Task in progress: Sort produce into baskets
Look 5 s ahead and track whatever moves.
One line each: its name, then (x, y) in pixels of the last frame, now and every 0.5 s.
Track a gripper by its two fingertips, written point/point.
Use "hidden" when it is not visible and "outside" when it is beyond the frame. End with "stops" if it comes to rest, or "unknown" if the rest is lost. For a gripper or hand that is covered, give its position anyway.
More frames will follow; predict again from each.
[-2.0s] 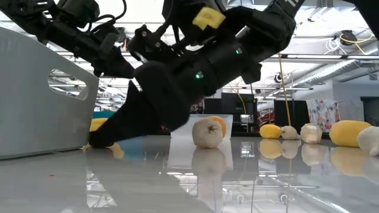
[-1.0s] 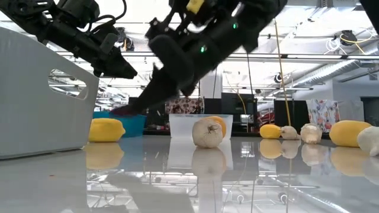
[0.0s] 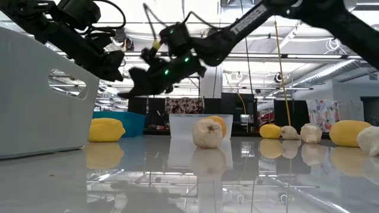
white garlic bulb: (311, 134) (311, 134) (311, 134) (311, 134) (311, 134) (311, 134) (311, 134) (313, 134) (274, 113) (228, 94) hidden
robot's left gripper: (116, 80)/(123, 80) (115, 81)/(122, 81) (113, 85)/(120, 86) (115, 86)/(121, 86) (117, 83)/(124, 83) (125, 69)/(132, 67) (126, 67)/(133, 65) (128, 70)/(134, 68) stops
robot's right gripper: (128, 94)/(130, 95) (127, 95)/(132, 96) (196, 77)/(198, 79) (250, 64)/(252, 67) (327, 91)/(333, 90) (307, 114)/(316, 110) (304, 133)/(315, 128) (304, 139)/(315, 137) (283, 130)/(288, 130) (210, 78)/(215, 81) (207, 98)/(216, 102)

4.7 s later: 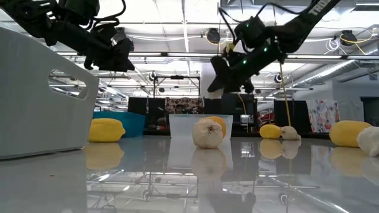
white garlic bulb: hidden hidden hidden hidden hidden hidden hidden hidden (166, 83) (181, 91) (186, 114)
robot's left gripper: (128, 70)/(135, 68) (128, 69)/(135, 68) (136, 71)/(141, 69) (135, 62)/(131, 54) (104, 118)/(98, 115) (91, 137)/(83, 136) (85, 142)/(80, 142) (110, 117)/(109, 117) (188, 76)/(188, 76) (201, 86)/(201, 86) (200, 83)/(203, 84)
robot's right gripper: (208, 90)/(213, 93) (206, 97)/(216, 101) (207, 90)/(213, 99) (223, 98)/(221, 103) (228, 106)/(225, 109) (224, 103)/(221, 106) (224, 103)/(221, 106) (225, 104)/(223, 107) (238, 115)/(240, 119) (269, 129)/(271, 125) (269, 127)/(270, 121)

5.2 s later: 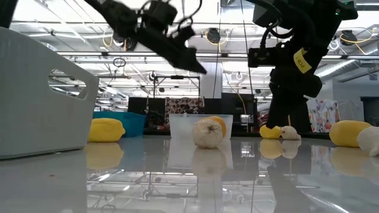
white garlic bulb: (207, 133) (207, 133) (207, 133) (207, 133) (206, 133) (203, 133) (198, 119) (196, 83) hidden hidden hidden
robot's left gripper: (203, 71)/(206, 72) (188, 68)/(189, 63) (191, 92)/(192, 87) (195, 108)/(203, 95) (196, 137)/(218, 125) (197, 138)/(217, 130) (192, 131)/(201, 125) (197, 84)/(203, 82) (193, 101)/(203, 99) (180, 71)/(191, 68) (151, 55)/(160, 49)
robot's right gripper: (269, 127)/(270, 121) (267, 126)/(266, 120) (268, 127)/(268, 121) (269, 127)/(269, 121) (268, 127)/(268, 121) (267, 126)/(267, 122) (267, 126)/(267, 122) (266, 126)/(265, 121) (268, 127)/(267, 122) (283, 112)/(279, 105) (284, 102)/(285, 97)

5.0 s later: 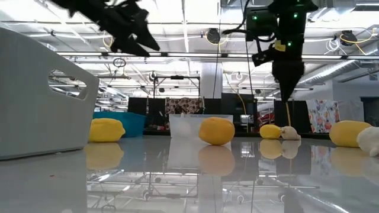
pinkish garlic bulb: (289, 133) (289, 133) (290, 133) (292, 133) (272, 118) (221, 93) (210, 104) (212, 121) hidden hidden hidden
robot's left gripper: (151, 55)/(160, 49) (149, 28)/(151, 15) (143, 73)/(149, 67) (140, 81)/(145, 77) (140, 81)/(145, 77) (140, 81)/(145, 77) (140, 81)/(145, 77) (140, 81)/(145, 77) (140, 81)/(145, 77) (140, 81)/(145, 77) (143, 80)/(149, 67)
robot's right gripper: (284, 102)/(285, 97) (280, 126)/(286, 121) (288, 137)/(295, 132) (292, 134)/(295, 131) (277, 113)/(279, 112) (218, 85)/(220, 87) (212, 89)/(214, 91) (217, 70)/(223, 74) (249, 46)/(255, 58) (344, 29)/(349, 42) (363, 98)/(377, 100)

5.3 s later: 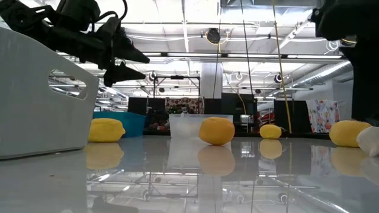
white garlic bulb: (371, 141) (371, 141) (370, 141) (349, 121) (293, 96) (219, 72) (205, 93) hidden hidden hidden hidden
robot's left gripper: (146, 75)/(149, 60) (156, 37)/(153, 16) (152, 47)/(153, 30) (147, 56)/(150, 41) (138, 61)/(137, 41) (103, 72)/(96, 48) (103, 53)/(99, 33) (115, 65)/(121, 57) (128, 75)/(130, 69) (131, 78)/(135, 74) (134, 79)/(138, 74)
robot's right gripper: (361, 119)/(375, 118) (377, 139)/outside (378, 139)/outside (367, 133)/(370, 131) (275, 59)/(278, 61) (204, 60)/(207, 61) (205, 94)/(207, 94) (202, 94)/(206, 94) (222, 73)/(227, 77) (297, 12)/(295, 28) (374, 34)/(357, 49)

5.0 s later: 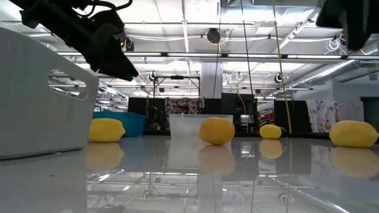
white garlic bulb: hidden hidden hidden hidden hidden (293, 109) (261, 105) (222, 100) (198, 97) hidden hidden
robot's right gripper: (374, 34)/(357, 49) outside outside outside outside (340, 115)/(331, 115) (212, 77)/(211, 76) (197, 84)/(199, 84) (198, 97)/(200, 97) (199, 98)/(204, 98) (216, 94)/(221, 94)

